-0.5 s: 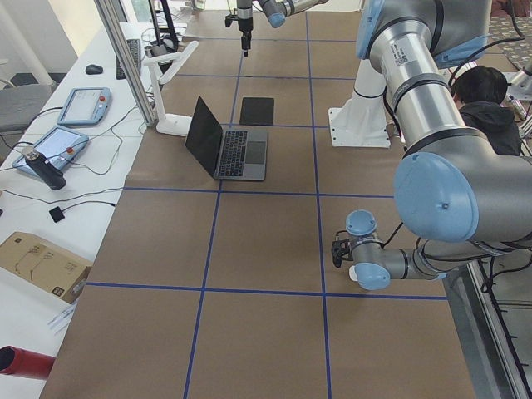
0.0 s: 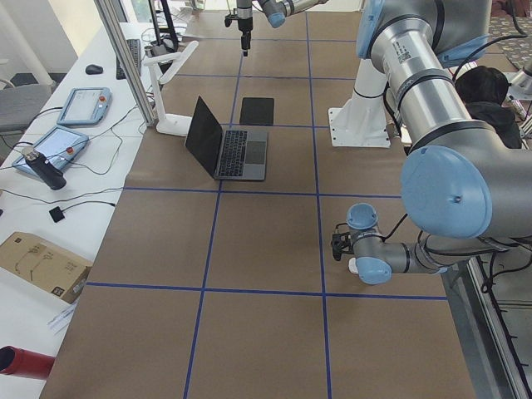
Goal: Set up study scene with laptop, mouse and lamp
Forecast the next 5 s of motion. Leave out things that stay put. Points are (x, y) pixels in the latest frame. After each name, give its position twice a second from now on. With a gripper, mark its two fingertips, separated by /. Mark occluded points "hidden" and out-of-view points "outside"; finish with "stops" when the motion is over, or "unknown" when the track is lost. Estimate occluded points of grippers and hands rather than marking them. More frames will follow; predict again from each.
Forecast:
white computer mouse: (364, 266) (344, 227) (324, 189) (302, 158) (280, 128) (261, 102) (260, 108) stops
robot's left gripper: (368, 274)/(367, 259) (364, 238)/(362, 223) (326, 189)/(323, 177) (295, 135)/(291, 125) (277, 116)/(274, 107) (262, 108)/(261, 100) (262, 115)/(263, 107) (261, 116)/(262, 109) (261, 114)/(261, 106) (257, 112)/(257, 101) (254, 120)/(255, 106)

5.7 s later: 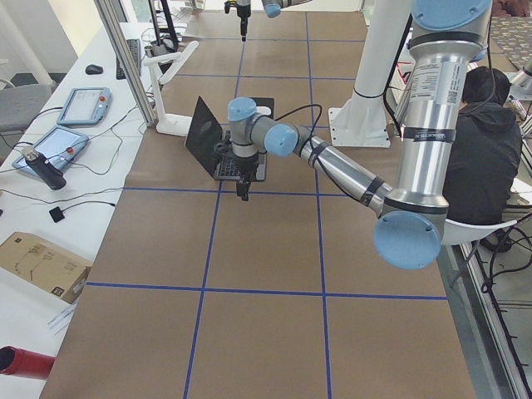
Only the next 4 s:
robot's left gripper: (246, 198)/(254, 180) (225, 254)/(234, 230) (221, 276)/(229, 250) (222, 298)/(231, 269) (223, 299)/(233, 271) (223, 299)/(233, 270) (223, 298)/(232, 269) (224, 298)/(233, 269) (228, 300)/(237, 272)
robot's right gripper: (245, 43)/(247, 35) (249, 26)/(251, 19) (254, 13)/(256, 6) (256, 10)/(259, 3) (261, 10)/(262, 3) (267, 9)/(268, 3) stops

